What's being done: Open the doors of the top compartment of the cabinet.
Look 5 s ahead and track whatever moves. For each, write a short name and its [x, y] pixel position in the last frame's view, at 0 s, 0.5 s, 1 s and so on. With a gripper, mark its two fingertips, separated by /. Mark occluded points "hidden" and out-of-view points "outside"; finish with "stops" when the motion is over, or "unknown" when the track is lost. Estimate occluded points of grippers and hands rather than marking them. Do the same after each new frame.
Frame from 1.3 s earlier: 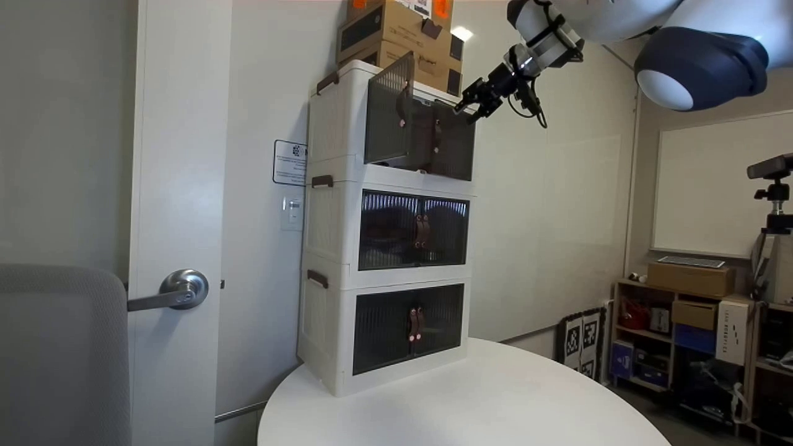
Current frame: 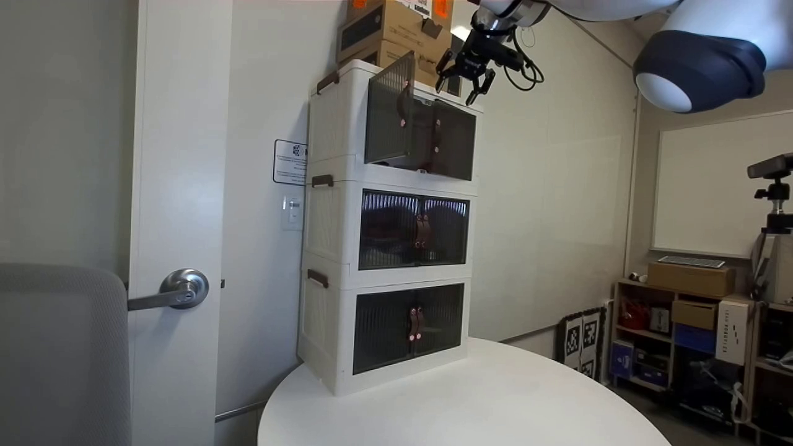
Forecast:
gripper: [466, 106]/[438, 95] [470, 108]/[440, 99] [468, 109]/[437, 102] [461, 109]/[430, 103] [465, 111]/[434, 106] [484, 100]/[453, 98] [501, 84]/[470, 81] [479, 89]/[450, 82] [462, 110]/[432, 99] [465, 117]/[435, 107] [466, 115]/[437, 106]

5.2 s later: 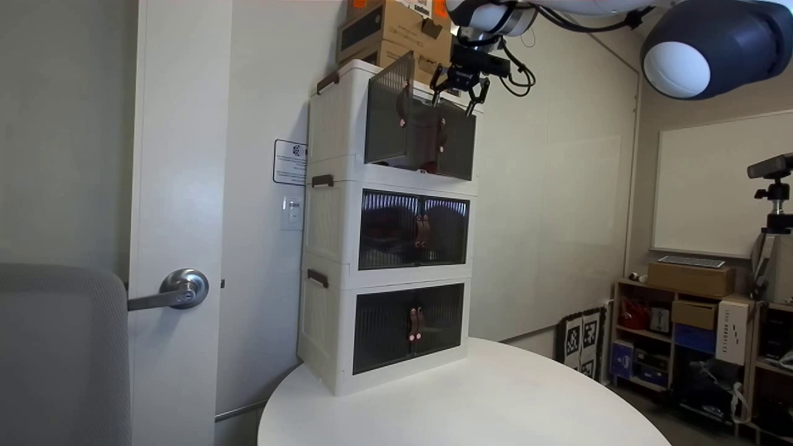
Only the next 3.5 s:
dark translucent ribbed cabinet door: [456, 141] [459, 141] [462, 141] [471, 141] [490, 142] [501, 142] stops
gripper: [466, 116]/[436, 108] [463, 121]/[432, 115] [474, 116]/[444, 110] [502, 111]/[472, 108] [532, 110]/[501, 108] [547, 110]/[516, 108] [545, 79]/[515, 73] [539, 53]/[513, 42]

